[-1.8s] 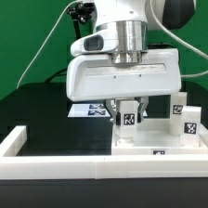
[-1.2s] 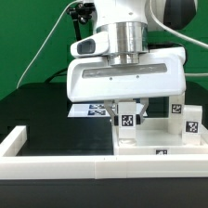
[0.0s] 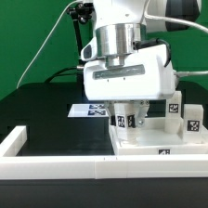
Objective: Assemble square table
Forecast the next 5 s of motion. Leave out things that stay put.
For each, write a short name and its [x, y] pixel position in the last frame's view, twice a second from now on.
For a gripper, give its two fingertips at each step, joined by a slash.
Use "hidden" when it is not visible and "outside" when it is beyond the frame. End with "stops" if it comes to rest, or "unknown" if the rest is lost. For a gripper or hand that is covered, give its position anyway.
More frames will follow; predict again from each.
gripper: [117, 125]/[136, 127] [114, 125]/[148, 125] [110, 124]/[147, 123] [107, 125]/[142, 123] [117, 125]/[131, 124] [117, 125]/[132, 124] [120, 125]/[135, 125] [122, 125]/[134, 126] [123, 125]/[131, 126] [113, 124]/[142, 124] [106, 124]/[143, 124]

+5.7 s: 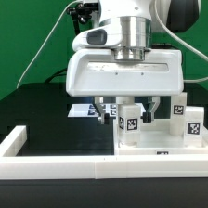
white table leg: [129, 126] [127, 126] [126, 126] [125, 126] [125, 126] [125, 127] [126, 127] [126, 127] [126, 127] [125, 127] [122, 127]
white square tabletop with attached legs: [160, 139] [158, 139] [157, 139] [159, 139] [158, 139] [158, 140] [158, 140] [158, 140] [158, 140] [156, 140] [154, 140]
gripper: [108, 123]/[144, 122] [118, 124]/[134, 123] [117, 124]/[134, 124] [120, 125]/[136, 125] [123, 124]/[133, 126] [121, 124]/[130, 125] [111, 124]/[142, 126] [103, 121]/[141, 122] [104, 120]/[141, 121] [113, 120]/[133, 120] [114, 120]/[131, 120]

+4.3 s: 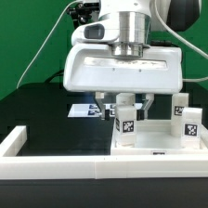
white table leg: [126, 127] [123, 126] [122, 127] [127, 127] stops
white square tabletop with attached legs: [158, 140] [153, 140] [155, 140] [159, 138] [160, 138] stops
gripper: [109, 119]/[137, 120] [115, 120]/[131, 120] [113, 121]/[131, 122] [117, 121]/[131, 122] [117, 121]/[127, 122] [115, 121]/[127, 122] [104, 119]/[137, 120] [97, 117]/[136, 118] [104, 116]/[143, 117] [112, 115]/[150, 112] [108, 119]/[146, 116]

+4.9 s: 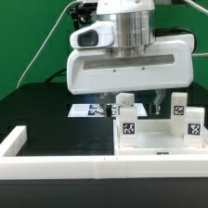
gripper: [111, 116]/[149, 113] [113, 119]/[140, 117] [118, 118]/[135, 118] [123, 117]/[138, 120] [131, 117]/[139, 122] [127, 115]/[144, 125] [119, 117]/[151, 124] [120, 119]/[157, 120] [120, 121]/[151, 120] [124, 120]/[141, 120] [124, 120]/[140, 121]

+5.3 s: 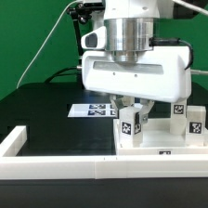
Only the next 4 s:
white table leg: [131, 128] [130, 128] [130, 128] [130, 128] [130, 128] [130, 128] [129, 128] [128, 128] [120, 128]
white square tabletop with attached legs: [162, 138] [162, 138] [161, 138] [161, 138] [161, 138] [161, 138] [161, 138] [161, 139] [155, 140]
gripper: [125, 120]/[139, 122] [126, 119]/[136, 123] [131, 119]/[132, 122] [132, 118]/[133, 124] [127, 118]/[148, 124] [120, 120]/[155, 122] [118, 121]/[148, 121] [121, 121]/[138, 121] [114, 120]/[130, 122]

